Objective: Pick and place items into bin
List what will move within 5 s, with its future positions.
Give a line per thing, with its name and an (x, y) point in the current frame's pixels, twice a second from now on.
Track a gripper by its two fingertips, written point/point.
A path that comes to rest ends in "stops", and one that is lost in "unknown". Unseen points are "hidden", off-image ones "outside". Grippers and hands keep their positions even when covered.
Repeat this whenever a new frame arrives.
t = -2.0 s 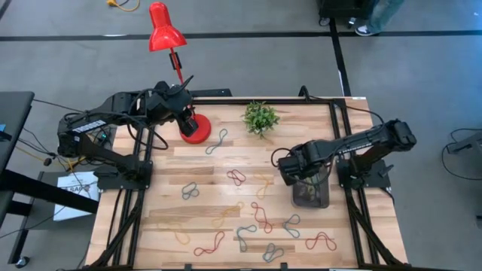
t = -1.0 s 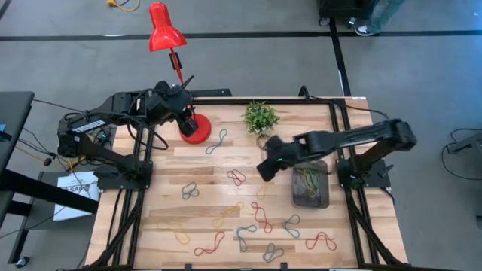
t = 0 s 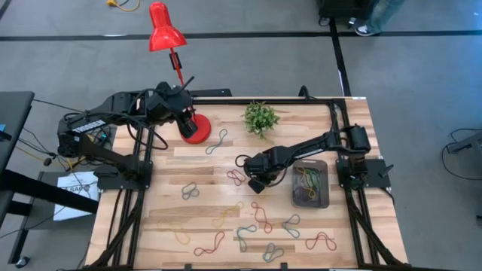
yellow rubber band: (263, 186) (263, 186) (286, 187) (310, 187) (305, 193) stops
yellow rubber band: (227, 215) (227, 215) (227, 215) (227, 215) (227, 215) (227, 215) (227, 215) (227, 215) (227, 215) (230, 214) (240, 206)
robot's left gripper: (191, 106)/(195, 110) (192, 106)/(195, 110) (192, 106)/(195, 110) (192, 105)/(195, 110) (192, 105)/(195, 110) (192, 106)/(195, 110) (193, 106)/(196, 110) (191, 120)/(193, 125) (171, 117)/(174, 121) (175, 119)/(178, 124) (175, 119)/(178, 124)
robot's right gripper: (265, 181)/(268, 178) (263, 182)/(264, 181) (281, 166)/(281, 166) (311, 177)/(311, 177) (306, 182)/(306, 182) (297, 180)/(301, 179) (274, 180)/(278, 177) (246, 185)/(248, 180) (236, 204)/(236, 199) (232, 213)/(232, 208) (240, 205)/(240, 205)

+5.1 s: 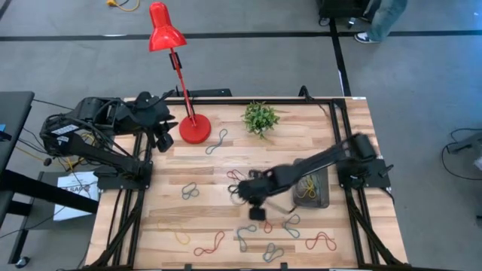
yellow rubber band: (242, 205) hidden hidden hidden (306, 187) (304, 185) (304, 183) stops
yellow rubber band: (174, 231) (174, 231) (174, 231) (174, 231) (174, 231) (174, 231) (174, 231) (174, 231) (174, 231) (173, 230) (187, 190)
robot's left gripper: (175, 118)/(177, 123) (175, 116)/(178, 121) (174, 112)/(177, 117) (175, 113)/(177, 118) (174, 118)/(176, 122) (167, 136)/(169, 141) (180, 186)/(179, 191) (173, 217)/(171, 221) (172, 221)/(170, 226) (170, 219)/(170, 220) (188, 178)/(188, 178)
robot's right gripper: (247, 200)/(247, 200) (296, 170)/(296, 170) (307, 179)/(307, 179) (299, 182)/(300, 181) (297, 181)/(302, 177) (277, 177)/(281, 174) (237, 163)/(239, 158) (232, 159)/(234, 155) (232, 157)/(234, 153) (232, 159)/(234, 155) (226, 163)/(228, 159)

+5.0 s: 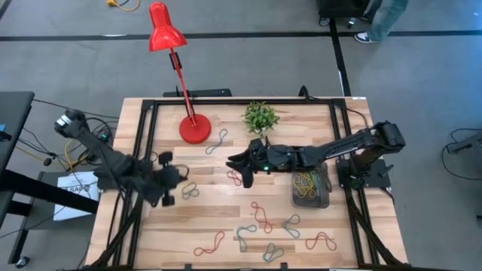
yellow rubber band: (187, 190) (199, 167) (198, 167) (200, 167) (202, 167) (204, 176) (240, 178) (286, 181) (303, 188) stops
robot's left gripper: (188, 178)/(188, 178) (197, 156)/(197, 156) (198, 157)/(198, 157) (201, 160)/(201, 160) (202, 160)/(202, 160) (202, 156)/(202, 156) (197, 157)/(197, 157) stops
robot's right gripper: (226, 163)/(228, 159) (195, 163)/(197, 158) (199, 160)/(202, 155) (197, 161)/(199, 156) (197, 162)/(198, 161) (201, 168)/(201, 168) (231, 178)/(231, 178) (297, 168)/(297, 168) (302, 178)/(302, 178) (294, 191)/(297, 189) (289, 190)/(297, 187)

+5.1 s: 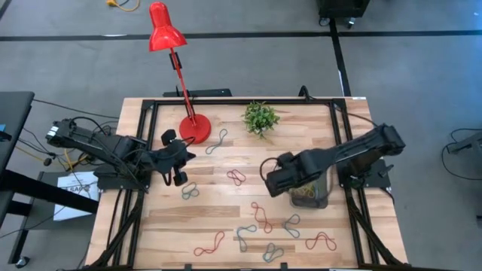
blue-grey rubber band: (190, 191) (190, 191) (190, 191) (191, 191) (194, 191) (211, 167) (214, 162) stops
robot's left gripper: (195, 156)/(195, 156) (195, 161)/(196, 164) (191, 182)/(192, 188) (188, 190)/(189, 196) (194, 191)/(194, 192) (211, 161)/(211, 161) (215, 160)/(215, 160) (214, 158)/(214, 158) stops
robot's right gripper: (283, 184)/(291, 181) (242, 157)/(247, 151) (233, 156)/(237, 151) (233, 164)/(236, 159) (230, 163)/(234, 158) (222, 164)/(225, 159) (215, 155)/(218, 150) (224, 158)/(227, 154) (217, 151)/(220, 147) (213, 156)/(216, 152) (214, 156)/(216, 154)

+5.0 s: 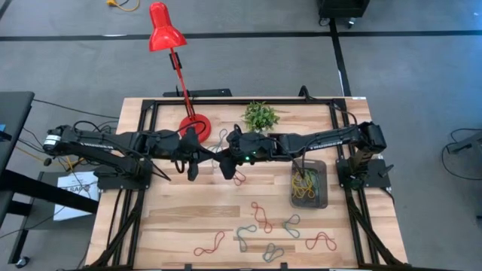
blue-grey rubber band: (215, 160) (215, 161) (214, 162) (224, 162) hidden hidden hidden hidden (307, 190) stops
robot's left gripper: (216, 155)/(216, 155) (214, 160)/(214, 160) (214, 160)/(214, 160) (213, 156)/(213, 159) (208, 155)/(210, 159) (215, 158)/(217, 162) (215, 158)/(217, 163) (210, 147)/(213, 152) (220, 138)/(223, 142) (219, 144)/(222, 147) (221, 145)/(221, 146)
robot's right gripper: (214, 156)/(216, 154) (214, 154)/(215, 153) (214, 155)/(216, 153) (223, 155)/(223, 155) (274, 167)/(274, 167) (303, 175)/(304, 175) (307, 197)/(311, 196) (274, 172)/(279, 170) (252, 146)/(256, 143) stops

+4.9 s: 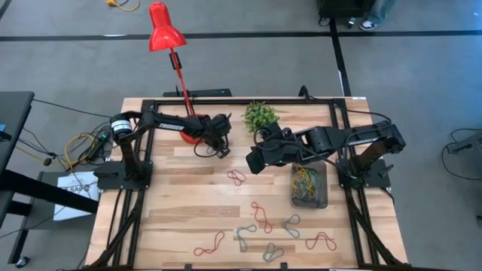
blue-grey rubber band: (217, 143) (218, 153) (218, 162) (216, 167) (215, 167) (215, 166) (216, 166) (218, 164) (218, 165) (218, 166) (251, 175)
robot's left gripper: (220, 144)/(221, 146) (230, 154)/(230, 154) (220, 153)/(220, 153) (217, 161)/(217, 161) (219, 155)/(219, 155) stops
robot's right gripper: (252, 148)/(256, 145) (249, 154)/(253, 151) (221, 163)/(224, 159) (216, 161)/(218, 157) (214, 164)/(216, 160) (213, 162)/(216, 159) (217, 163)/(220, 159) (214, 157)/(217, 154) (215, 156)/(215, 156) (219, 157)/(219, 157) (263, 179)/(263, 179)

